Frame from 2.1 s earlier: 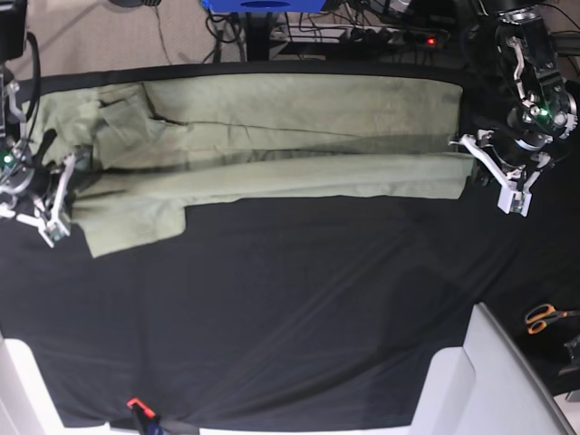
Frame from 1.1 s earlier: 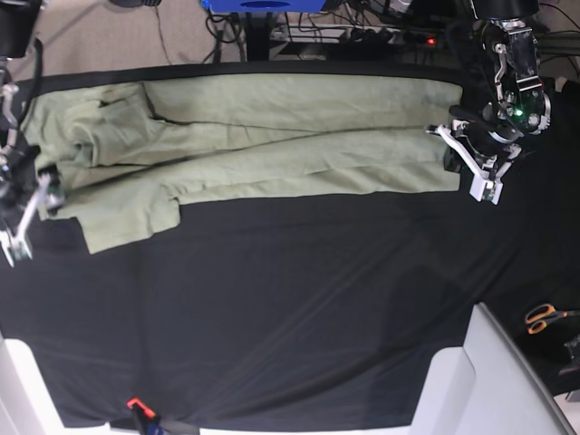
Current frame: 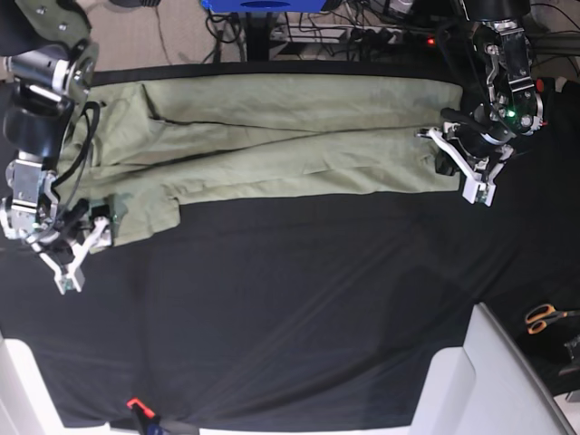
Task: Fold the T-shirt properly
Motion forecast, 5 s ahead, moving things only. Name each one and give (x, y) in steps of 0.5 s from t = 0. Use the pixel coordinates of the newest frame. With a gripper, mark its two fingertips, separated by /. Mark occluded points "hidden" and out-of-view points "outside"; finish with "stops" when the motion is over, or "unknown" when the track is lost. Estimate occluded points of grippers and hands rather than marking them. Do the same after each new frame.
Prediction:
green T-shirt: (239, 143) (239, 143) (243, 141) (246, 140) (245, 140) (245, 140) (245, 140) (245, 140) (269, 144) (294, 148) (285, 147)
robot's left gripper: (441, 172)/(440, 172) (442, 170)/(440, 170) (441, 171)/(440, 171) (444, 168)/(442, 168) (447, 165)/(446, 164) (443, 163)/(441, 163) (500, 188)/(446, 179) (478, 136)/(443, 142) (450, 146)/(420, 155) (496, 175)/(494, 176) (456, 170)/(453, 168)
robot's right gripper: (110, 250)/(78, 255) (99, 250)/(98, 250) (79, 232)/(78, 233) (64, 180)/(63, 180) (87, 154)/(81, 156) (83, 163)/(39, 161) (86, 156)/(42, 154) (88, 146)/(44, 145) stops

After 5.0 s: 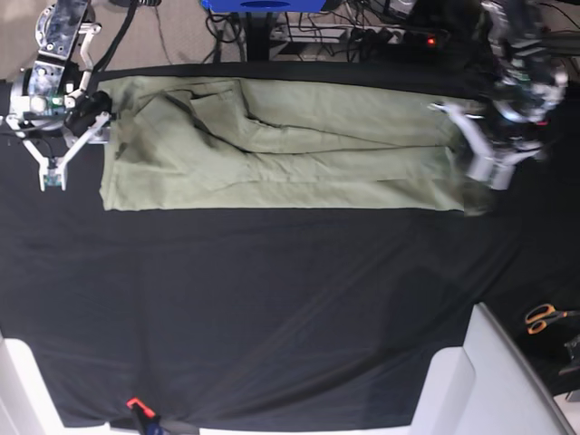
green T-shirt: (285, 147) (268, 146) (263, 145) (259, 145) stops
robot's left gripper: (456, 170)/(453, 168) (358, 161)/(355, 159) (321, 157)/(319, 155) (301, 164)/(298, 161) (304, 163)/(295, 156) (288, 197)/(250, 160) (528, 146)/(527, 146) (529, 111)/(529, 111) (529, 111)/(528, 111) (528, 114)/(528, 114) (526, 106)/(525, 106)
robot's right gripper: (88, 144)/(44, 142) (88, 143)/(43, 142) (87, 143)/(43, 142) (87, 143)/(43, 142) (87, 143)/(43, 142) (85, 150)/(40, 149) (76, 154)/(43, 146) (114, 152)/(87, 140) (147, 155)/(119, 145) (92, 158)/(70, 140) (137, 166)/(114, 151)

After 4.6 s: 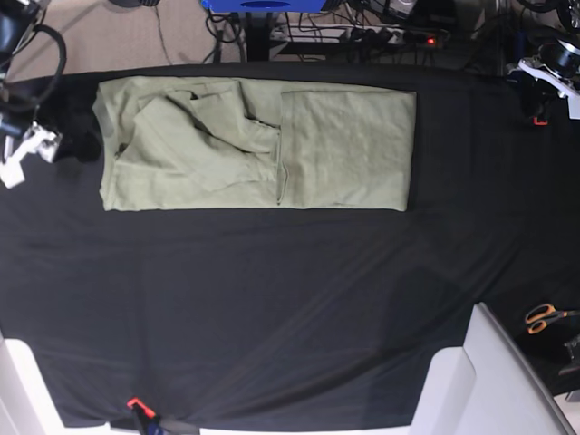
green T-shirt: (256, 145) (256, 145) (257, 145) (215, 146) (224, 148) (249, 149) (274, 150) (276, 150) (277, 150) (280, 152) (281, 152)
robot's left gripper: (528, 114)/(528, 114) (526, 106)/(525, 106) (525, 102)/(524, 102) (524, 107)/(524, 107) (524, 107)/(524, 107) (524, 107)/(524, 107) (524, 107)/(523, 107) (517, 104)/(517, 104) (506, 105)/(506, 105) stops
robot's right gripper: (96, 160)/(74, 143) (143, 164)/(119, 151) (149, 155)/(135, 148) (106, 151)/(104, 150) (91, 185)/(89, 184) (188, 159)/(185, 159) (268, 159)/(265, 159) (290, 165)/(286, 165) (299, 169)/(296, 168) (318, 168)/(315, 168) (334, 165)/(315, 166)

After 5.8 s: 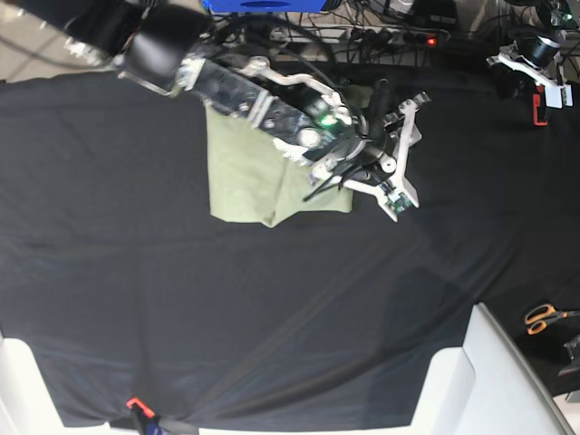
green T-shirt: (284, 152) (287, 151) (291, 151) (294, 150) (295, 153) (295, 153) (295, 153) (293, 151) (308, 151) (316, 158) (297, 169)
robot's left gripper: (503, 99)/(503, 99) (505, 102)/(504, 102) (503, 102)/(503, 102) (503, 102)/(503, 102) (501, 101)/(501, 101) (457, 155)/(416, 148) (365, 166)/(328, 162) (328, 157)/(309, 154) (331, 154)/(325, 151) (327, 180)/(326, 172) (272, 206)/(273, 197)
robot's right gripper: (408, 152)/(383, 169) (261, 170)/(260, 170) (280, 159)/(280, 159) (321, 198)/(321, 198) (311, 229)/(310, 229) (216, 202)/(216, 202) (193, 167)/(193, 167) (192, 168)/(192, 168) (143, 178)/(143, 178) (147, 170)/(147, 170) (146, 170)/(145, 170)

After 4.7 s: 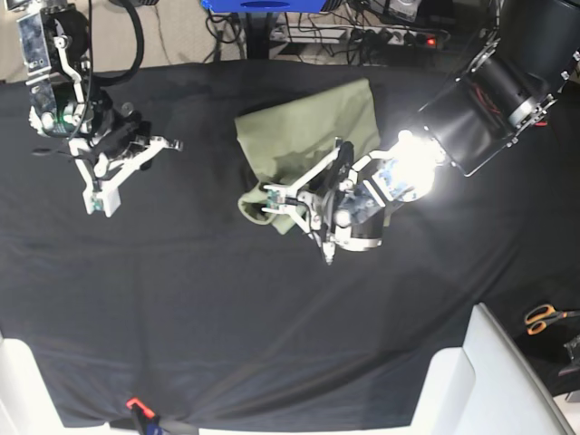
green T-shirt: (314, 161) (285, 175) (287, 178) (291, 184) (297, 195) (300, 200) (298, 196) (297, 192) stops
robot's left gripper: (316, 197)/(317, 188) (268, 204)/(269, 195) (281, 215)/(281, 206) (284, 212)/(284, 204) (293, 259)/(293, 203) (294, 290)/(297, 231) (290, 296)/(293, 236) (337, 172)/(337, 172) (348, 109)/(348, 109) (415, 124)/(415, 124) (452, 69)/(452, 69)
robot's right gripper: (146, 170)/(146, 170) (141, 161)/(140, 161) (126, 167)/(126, 167) (128, 167)/(127, 167) (128, 167)/(128, 167) (130, 168)/(130, 168) (130, 170)/(130, 170) (127, 172)/(127, 172) (130, 173)/(130, 172) (230, 172)/(230, 172) (248, 169)/(248, 169)

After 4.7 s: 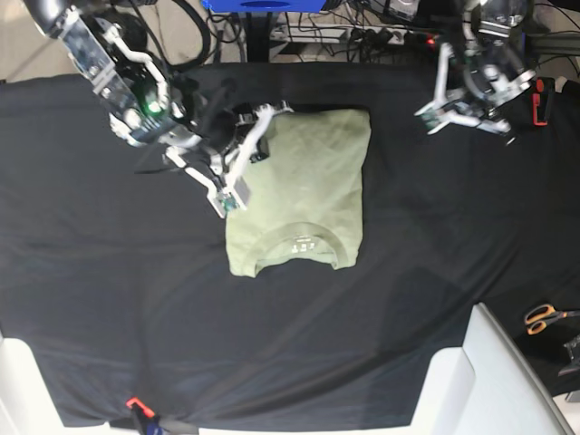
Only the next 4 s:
robot's left gripper: (457, 102)/(457, 102) (451, 75)/(451, 75) (427, 114)/(427, 114) (359, 138)/(359, 138) (360, 131)/(360, 131) (413, 121)/(413, 121) (402, 1)/(402, 1) outside (377, 15)/(377, 15)
robot's right gripper: (262, 162)/(262, 162) (237, 156)/(237, 156) (248, 149)/(248, 149) (257, 157)/(257, 157) (246, 142)/(246, 142) (192, 153)/(191, 153) (116, 50)/(116, 50) outside (135, 7)/(134, 7)

